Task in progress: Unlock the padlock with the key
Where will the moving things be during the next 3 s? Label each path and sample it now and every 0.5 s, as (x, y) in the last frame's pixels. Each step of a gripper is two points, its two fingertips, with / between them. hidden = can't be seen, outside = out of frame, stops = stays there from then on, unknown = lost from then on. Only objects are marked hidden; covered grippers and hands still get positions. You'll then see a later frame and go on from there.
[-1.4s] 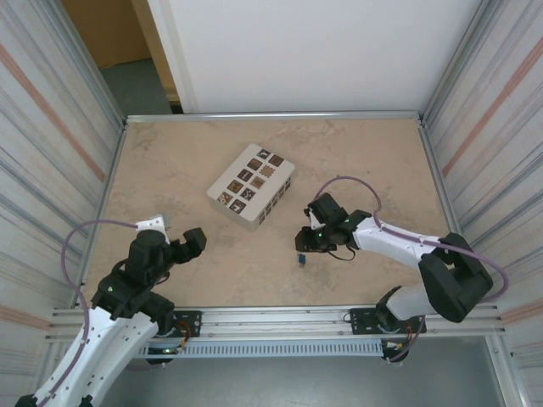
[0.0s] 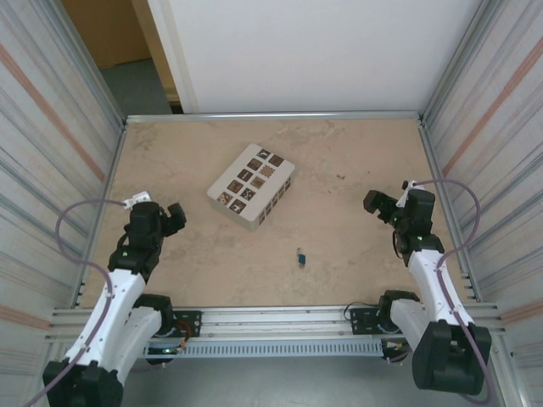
robot's left gripper: (145, 221)/(175, 209) (148, 209)/(179, 202) (150, 208)/(180, 203) (153, 203)/(183, 200) (150, 199)/(179, 195) (158, 196)/(187, 194) (161, 190)/(190, 190)
robot's right gripper: (371, 195)/(397, 206) (372, 196)/(399, 204) (369, 192)/(395, 198) (362, 184)/(389, 187) stops

